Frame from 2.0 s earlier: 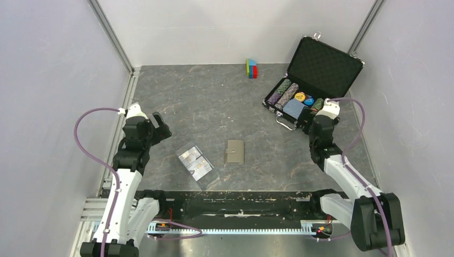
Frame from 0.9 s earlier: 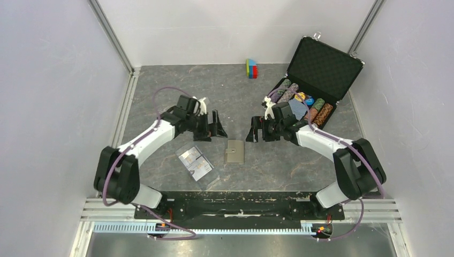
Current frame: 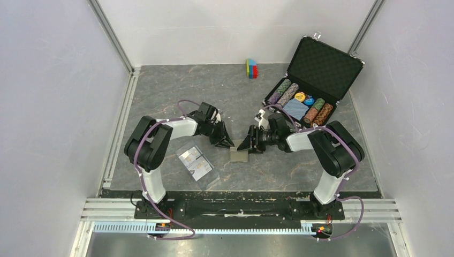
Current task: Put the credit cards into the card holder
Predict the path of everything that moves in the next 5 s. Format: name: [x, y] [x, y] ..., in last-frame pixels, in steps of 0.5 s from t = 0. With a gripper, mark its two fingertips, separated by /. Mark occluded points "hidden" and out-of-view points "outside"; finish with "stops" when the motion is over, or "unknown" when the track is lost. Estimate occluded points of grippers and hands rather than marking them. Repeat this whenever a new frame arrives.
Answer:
taupe card holder with blue sleeves: [239, 152] [239, 141] [234, 129] [232, 125] [231, 128] [231, 130] [237, 135] [241, 142] stops
robot's left gripper: [232, 147]/[233, 146] [232, 137]/[233, 136] [223, 124]/[230, 117] [232, 114]/[232, 114] [230, 118]/[230, 118] [228, 122]/[229, 120] [219, 132]/[230, 130] [225, 141]/[239, 142] [233, 142]/[241, 143] [228, 140]/[232, 140] [217, 141]/[228, 139]
robot's right gripper: [238, 149]/[243, 152] [237, 141]/[238, 142] [231, 128]/[232, 128] [230, 124]/[230, 125] [235, 119]/[239, 121] [234, 123]/[234, 123] [239, 127]/[239, 127] [244, 134]/[244, 134] stops

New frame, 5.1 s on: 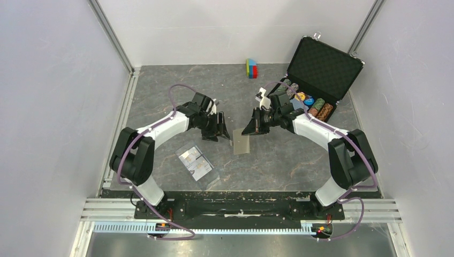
taupe card holder with blue sleeves: [241, 141] [241, 141] [241, 142] [241, 143] [229, 127] [242, 116] [238, 120] [236, 117] stops
robot's left gripper: [218, 140]/[229, 138] [224, 137]/[234, 136] [228, 144]/[231, 144] [230, 145]/[230, 145] [228, 120]/[228, 120] [231, 104]/[231, 104] [230, 108]/[230, 108] [232, 107]/[232, 107] [229, 103]/[234, 107] [216, 112]/[222, 110] [223, 112]/[228, 109]
robot's right gripper: [243, 134]/[243, 134] [243, 133]/[243, 133] [244, 134]/[244, 134] [244, 134]/[244, 134] [245, 118]/[255, 117] [244, 100]/[254, 94] [236, 111]/[242, 100] [237, 112]/[243, 106] [242, 106]/[242, 106] [248, 108]/[248, 108] [246, 110]/[246, 110]

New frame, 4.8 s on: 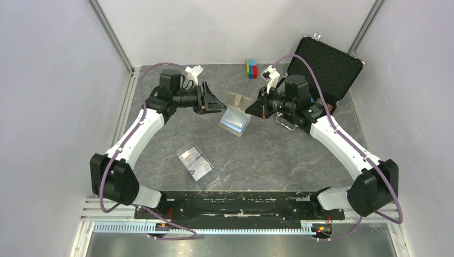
taupe card holder with blue sleeves: [237, 114] [237, 114] [237, 115] [238, 116] [238, 118] [239, 120] [239, 122] [238, 124] stops
robot's left gripper: [221, 110]/[226, 107] [229, 114]/[231, 114] [225, 119]/[230, 117] [224, 121]/[230, 119] [226, 121]/[230, 120] [226, 114]/[231, 113] [228, 110]/[235, 109] [232, 107]/[238, 105] [230, 112]/[237, 110] [227, 117]/[234, 117] [227, 118]/[236, 117]
robot's right gripper: [246, 110]/[246, 110] [246, 110]/[246, 110] [246, 111]/[246, 111] [246, 112]/[246, 112] [247, 114]/[247, 114] [247, 117]/[247, 117] [247, 118]/[247, 118] [247, 119]/[247, 119] [247, 122]/[247, 122] stops

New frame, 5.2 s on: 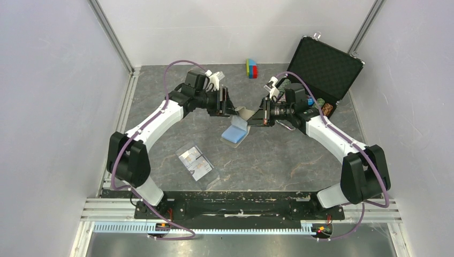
taupe card holder with blue sleeves: [238, 127] [238, 126] [239, 128] [240, 129] [241, 130] [241, 131] [240, 130] [239, 129] [238, 129] [237, 131] [234, 138]
robot's left gripper: [230, 115]/[239, 114] [233, 111]/[239, 108] [223, 126]/[231, 124] [227, 133]/[234, 131] [234, 125]/[240, 123] [240, 115]/[244, 114] [231, 126]/[238, 127] [231, 121]/[239, 123] [235, 119]/[236, 119] [234, 119]/[234, 119] [234, 126]/[234, 126]
robot's right gripper: [246, 124]/[246, 124] [247, 123]/[247, 123] [247, 124]/[247, 124] [248, 126]/[248, 126] [248, 126]/[248, 126] [248, 126]/[248, 126] [247, 124]/[247, 124] [247, 124]/[247, 124] [246, 124]/[246, 124] [250, 118]/[255, 118] [242, 127]/[247, 122]

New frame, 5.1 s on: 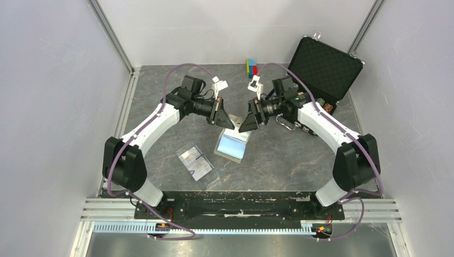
taupe card holder with blue sleeves: [233, 138] [233, 141] [238, 137] [247, 142] [253, 146] stops
robot's left gripper: [234, 127]/[234, 127] [230, 128]/[236, 130] [203, 111]/[219, 115] [192, 117]/[210, 116] [198, 125]/[214, 124] [202, 126]/[218, 124] [203, 132]/[219, 130] [210, 139]/[225, 138] [245, 143]/[249, 143] [246, 149]/[246, 149] [245, 149]/[245, 149]
robot's right gripper: [239, 130]/[244, 125] [236, 135]/[236, 135] [244, 133]/[244, 133] [255, 137]/[255, 137] [256, 145]/[261, 147] [262, 140]/[274, 142] [251, 130]/[256, 128] [257, 140]/[258, 140] [262, 147]/[263, 146] [273, 147]/[273, 147] [272, 147]/[272, 147]

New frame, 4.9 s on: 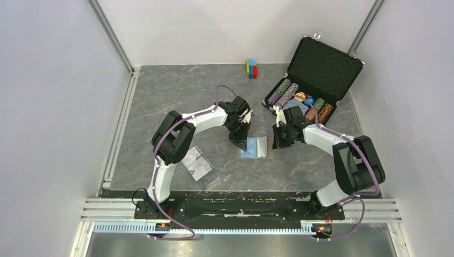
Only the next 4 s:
robot's left gripper: [245, 149]/[245, 149] [244, 150]/[244, 150] [244, 150]/[244, 150] [244, 150]/[244, 150] [243, 136]/[250, 136] [213, 134]/[222, 132] [196, 146]/[207, 146] [186, 147]/[198, 147] [178, 145]/[189, 147]
robot's right gripper: [273, 147]/[273, 147] [255, 137]/[255, 137] [263, 144]/[263, 144] [263, 145]/[263, 145] [259, 145]/[260, 145] [249, 135]/[253, 134] [224, 152]/[229, 148] [213, 162]/[218, 158] [215, 162]/[221, 157]

